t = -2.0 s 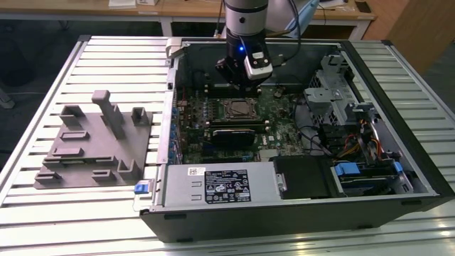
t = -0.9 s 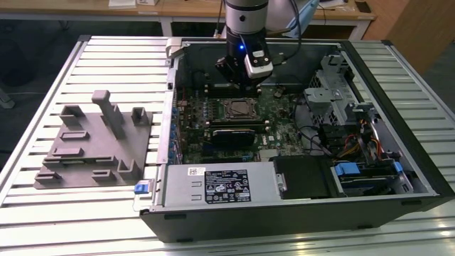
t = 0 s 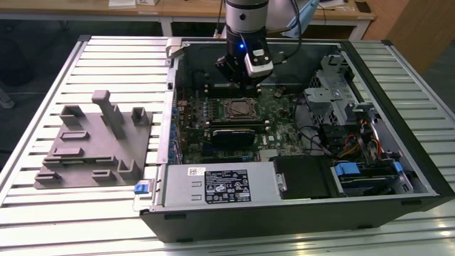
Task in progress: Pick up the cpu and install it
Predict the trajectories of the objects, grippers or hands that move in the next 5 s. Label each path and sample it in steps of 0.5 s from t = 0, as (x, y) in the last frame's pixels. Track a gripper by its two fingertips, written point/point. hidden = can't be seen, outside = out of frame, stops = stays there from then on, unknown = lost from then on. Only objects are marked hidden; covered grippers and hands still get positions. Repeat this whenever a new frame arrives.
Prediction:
gripper: (243, 98)/(243, 98) (243, 98)/(243, 98) (243, 99)/(243, 99) (243, 100)/(243, 100) (244, 103)/(244, 103) (244, 107)/(244, 107) (244, 110)/(244, 110) (242, 112)/(242, 112) (239, 114)/(239, 114) stops

